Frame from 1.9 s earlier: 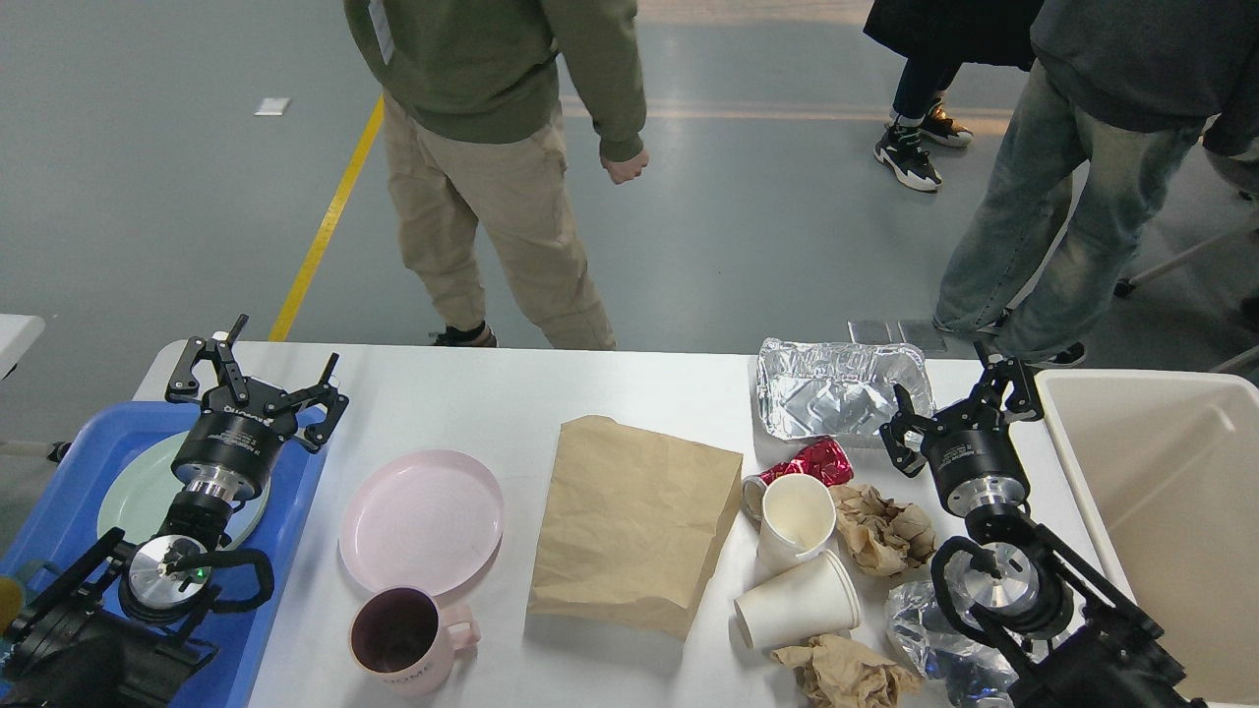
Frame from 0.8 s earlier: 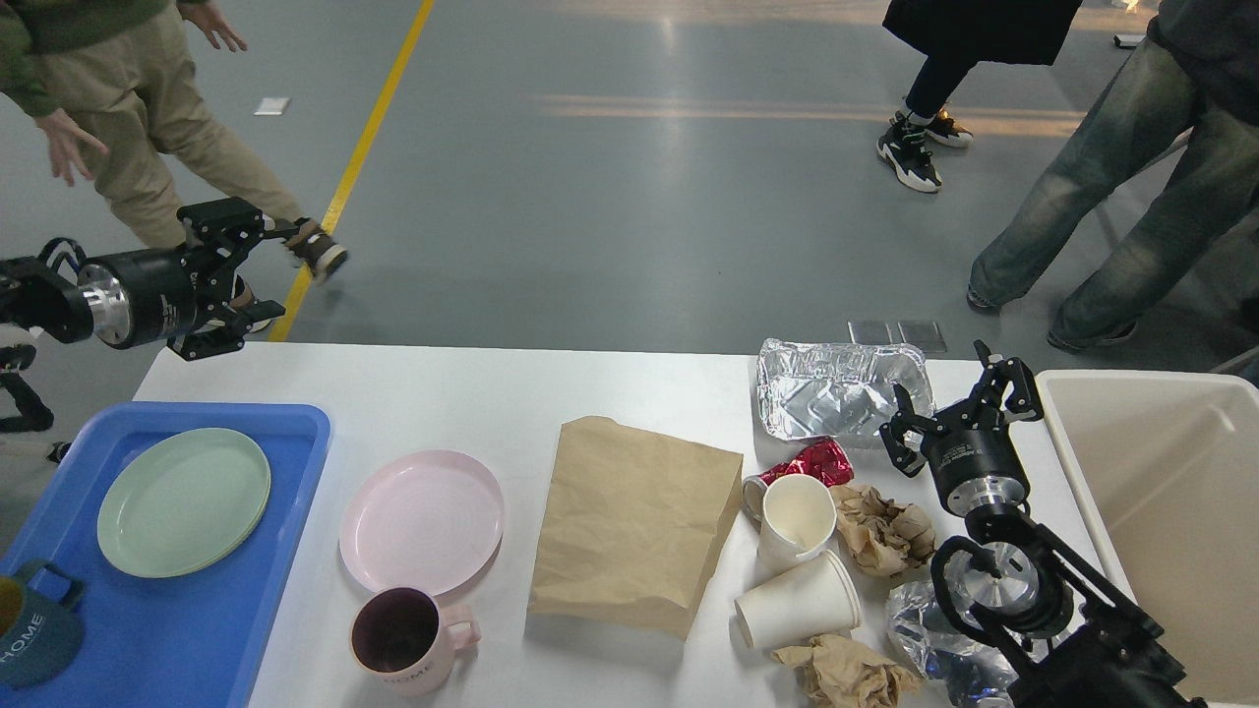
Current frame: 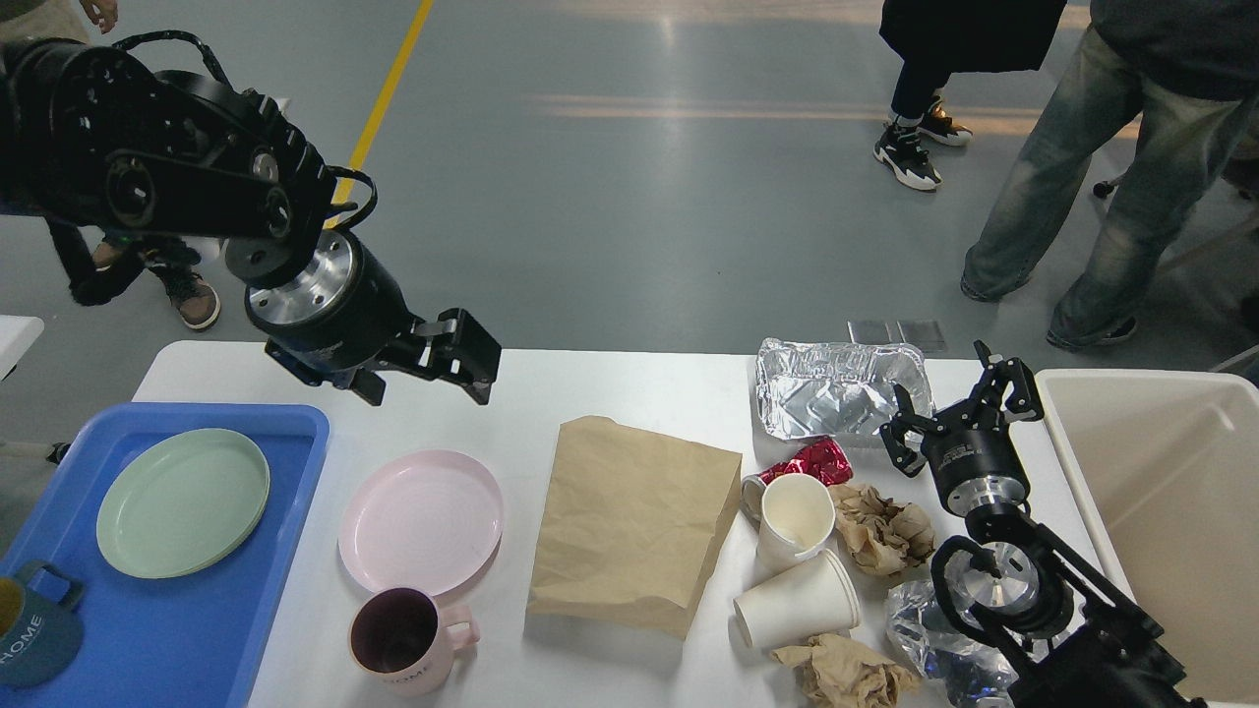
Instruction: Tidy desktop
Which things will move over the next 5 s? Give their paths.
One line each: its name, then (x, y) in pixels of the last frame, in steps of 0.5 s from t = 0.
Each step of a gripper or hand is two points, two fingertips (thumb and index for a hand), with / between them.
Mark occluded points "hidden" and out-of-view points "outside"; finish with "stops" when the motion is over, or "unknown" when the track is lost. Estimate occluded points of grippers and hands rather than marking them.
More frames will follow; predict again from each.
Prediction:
pink mug: (407, 641) (407, 641) (407, 641) (407, 641) (407, 641) (419, 639) (403, 598) (388, 520) (273, 497) (189, 544) (167, 589)
hand on the left: outside outside outside (71, 110)/(55, 122) (87, 17)/(89, 37) (98, 0)/(144, 22) stops
hand on the right: (96, 24)/(116, 20) outside outside outside outside (260, 0)/(252, 6) (262, 0)/(252, 8) (263, 0)/(255, 6) outside (260, 0)/(250, 6) (264, 0)/(254, 8)
robot's left gripper: (486, 387)/(390, 388) (420, 417)/(304, 424) (433, 534)/(333, 542) (410, 629)/(327, 639) (409, 652)/(359, 659) (384, 649)/(384, 649) (365, 637)/(365, 637) (353, 495)/(353, 495) (241, 486)/(241, 486) (128, 566)/(128, 566) (127, 606)/(127, 606)

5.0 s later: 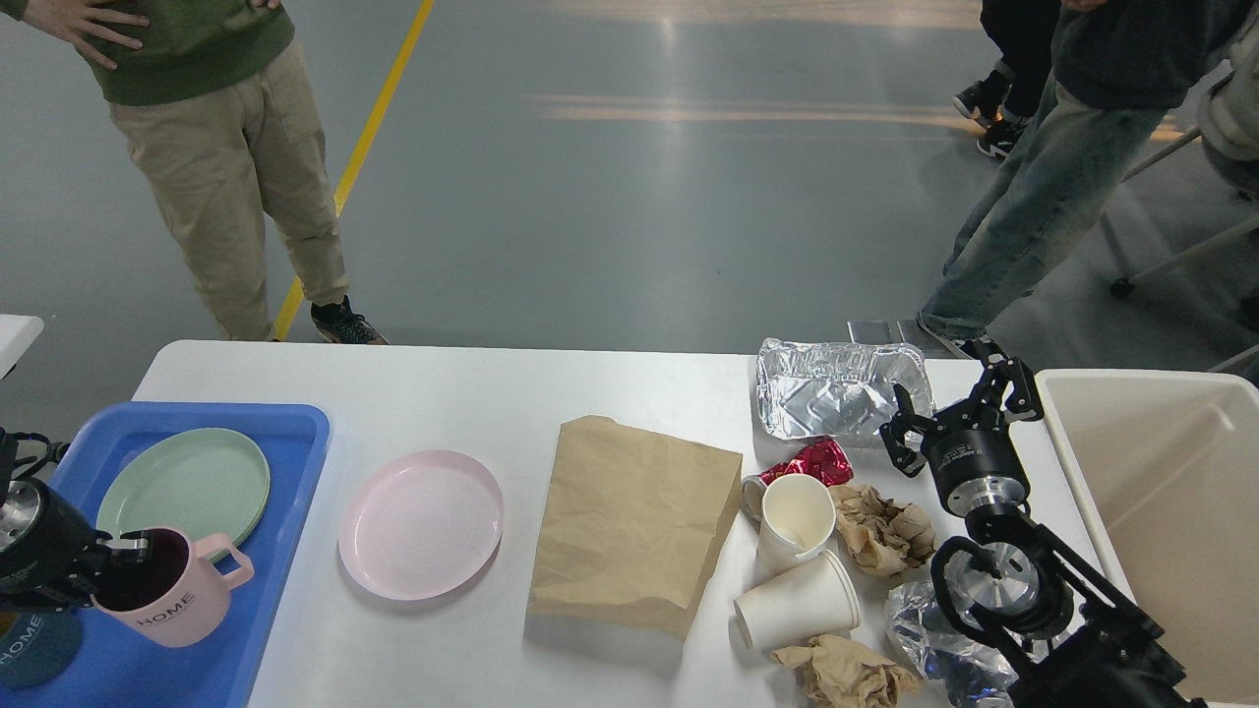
pink mug: (167, 588) (158, 622) stops
robot's left gripper: (127, 606)/(127, 606) (123, 640)/(112, 643) (159, 626)/(71, 659) (152, 585)/(58, 612) (323, 420)/(226, 426) (470, 405)/(364, 424) (450, 432)/(354, 460) (399, 480)/(336, 537) (392, 532)/(345, 592) (385, 558)/(362, 590) (380, 577)/(366, 596)

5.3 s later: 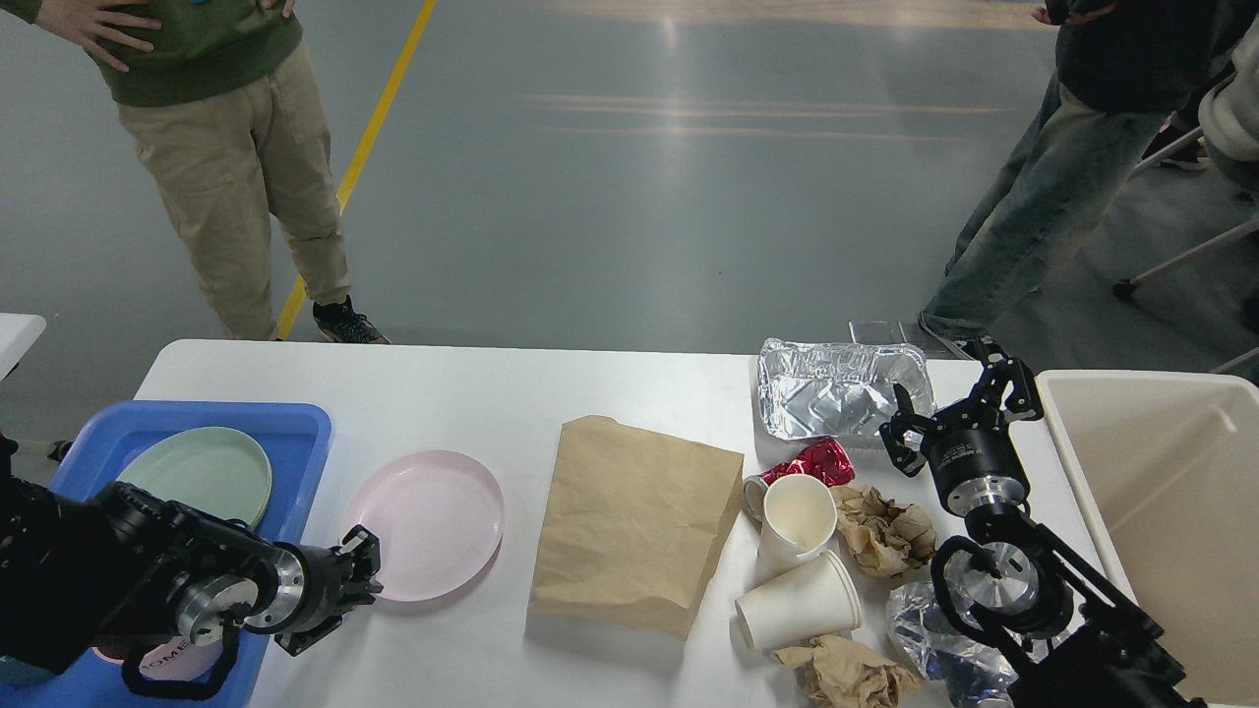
pink plate: (423, 525) (423, 518) (398, 456) (359, 389) (242, 381) (144, 423) (162, 470) (192, 493) (197, 492) (207, 501) (208, 500)
robot's left gripper: (375, 589)/(373, 590) (388, 599)/(388, 599) (310, 519)/(310, 519) (287, 448)/(287, 448) (124, 429)/(124, 429) (44, 503)/(44, 503) (108, 542)/(108, 542) (116, 550)/(116, 550) (147, 517)/(95, 571) (162, 388)/(127, 464) (262, 229)/(318, 298)

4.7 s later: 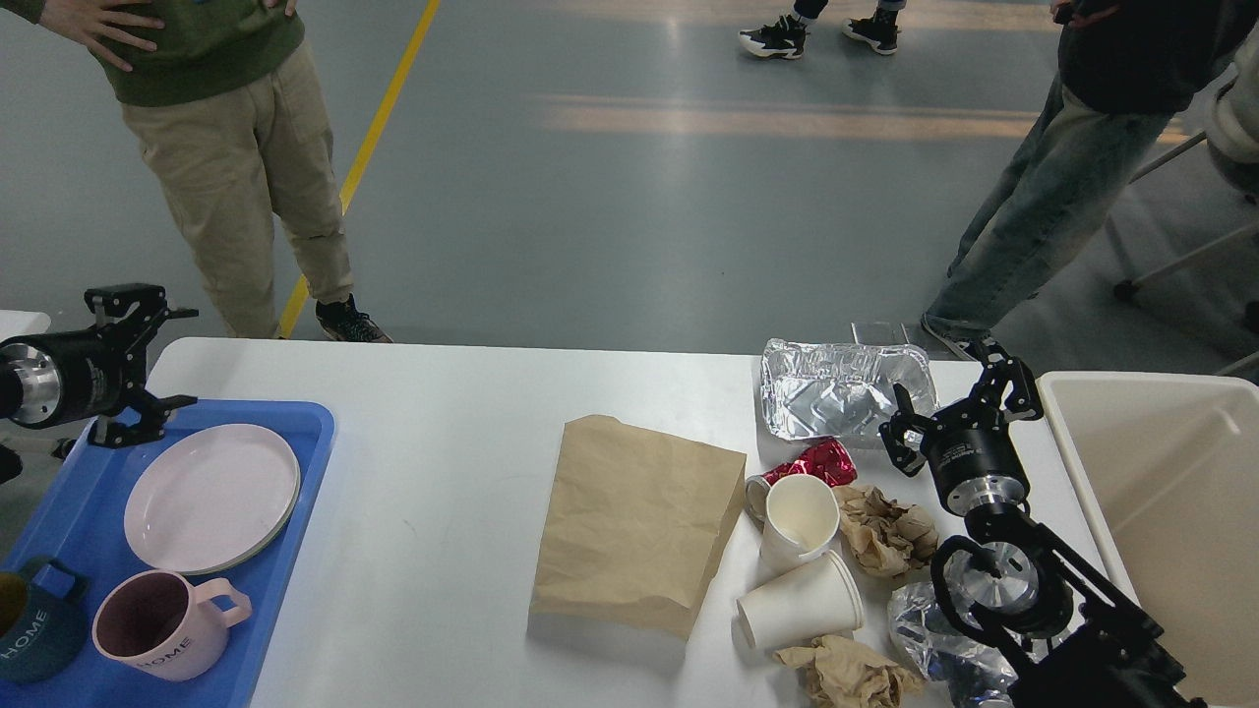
robot's left gripper: (203, 296)/(210, 376) (247, 225)/(329, 273) (221, 337)/(311, 366) (234, 349)/(324, 380) (216, 346)/(311, 371) (223, 324)/(318, 350) (238, 358)/(328, 382) stops
robot's right gripper: (974, 334)/(900, 375) (974, 335)/(901, 375) (974, 335)/(901, 375) (974, 335)/(900, 375) (974, 334)/(900, 375) (974, 335)/(900, 375) (974, 335)/(901, 376) (974, 335)/(901, 375) (974, 335)/(901, 375) (990, 334)/(913, 373) (1014, 338)/(936, 376)

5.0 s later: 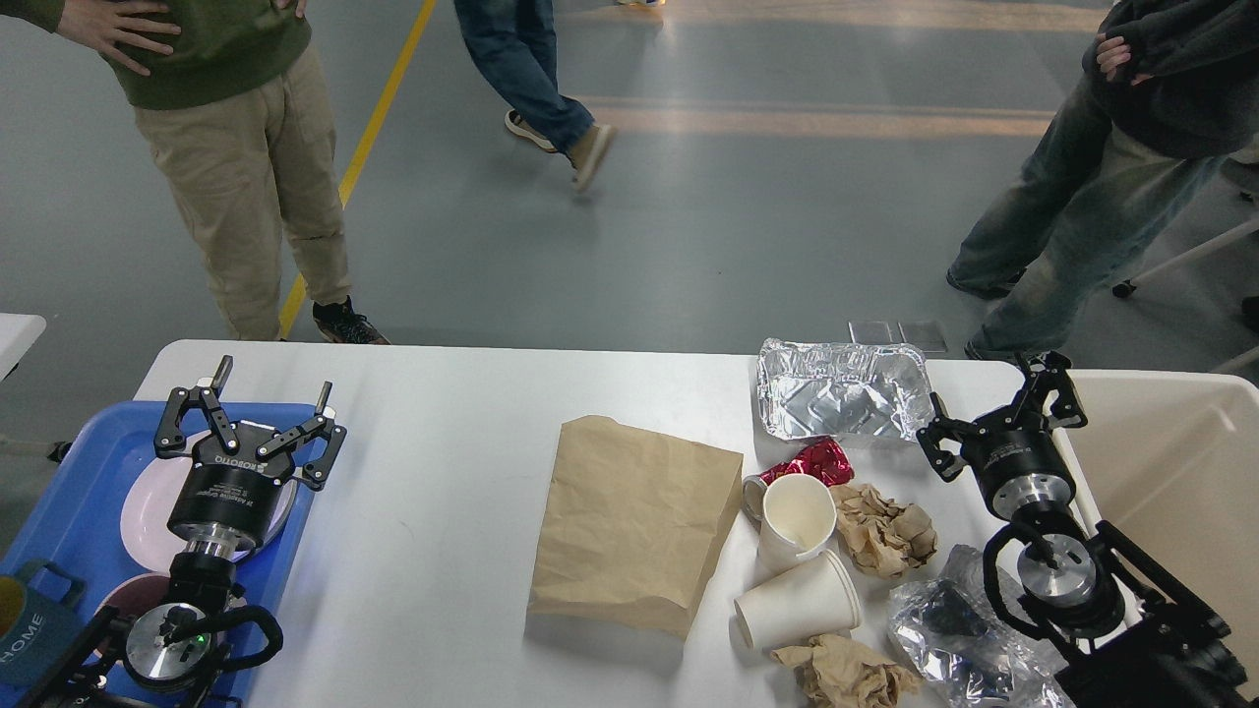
hand on the left: (128, 0)/(181, 30) (130, 0)/(183, 28) (130, 0)/(183, 28) (128, 0)/(179, 28) (122, 0)/(173, 29) (122, 0)/(173, 30) (117, 1)/(163, 21) (113, 27)/(160, 40) (107, 63)/(156, 75) (151, 69)/(200, 82) (263, 58)/(313, 74)
hand on the right: (285, 0)/(275, 8) (287, 0)/(277, 8) (287, 0)/(277, 8) (285, 0)/(276, 8) (280, 0)/(270, 8) (279, 0)/(270, 8) (277, 0)/(267, 13) (274, 0)/(260, 18) (281, 4)/(256, 36) (342, 13)/(315, 47) (449, 15)/(422, 51)
robot's right gripper: (1014, 341)/(937, 378) (993, 359)/(917, 395) (968, 325)/(891, 362) (971, 257)/(916, 323) (905, 290)/(949, 350) (953, 420)/(1066, 438) (977, 458)/(1104, 483) (1018, 580)/(1131, 621) (1026, 696)/outside outside outside

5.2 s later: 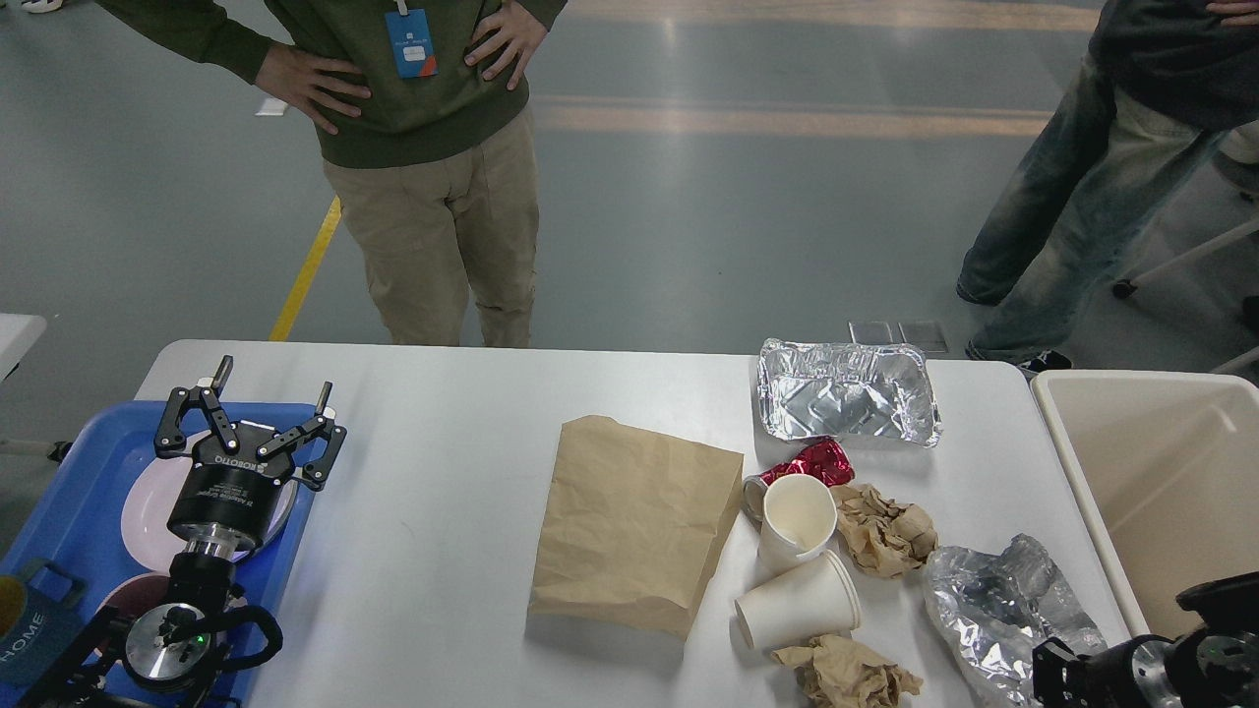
crumpled foil sheet: (1013, 627) (1062, 524) (1124, 390) (1212, 406) (1249, 442) (1202, 560) (1191, 595) (1180, 629) (1173, 651) stops
hand on the left: (311, 53)/(362, 71) (282, 61)/(335, 82) (252, 75)/(304, 95) (241, 81)/(290, 103) stops
hand on the right: (494, 16)/(468, 53) (478, 30)/(448, 66) (455, 44)/(422, 72) (452, 47)/(414, 77) stops
robot's right gripper: outside (1103, 658)/(1103, 658) (1172, 477)/(1172, 477) outside outside outside (1239, 622)/outside (1231, 559)/outside (1087, 433)/(1192, 458) (953, 423)/(1072, 429) (937, 385)/(1057, 401)

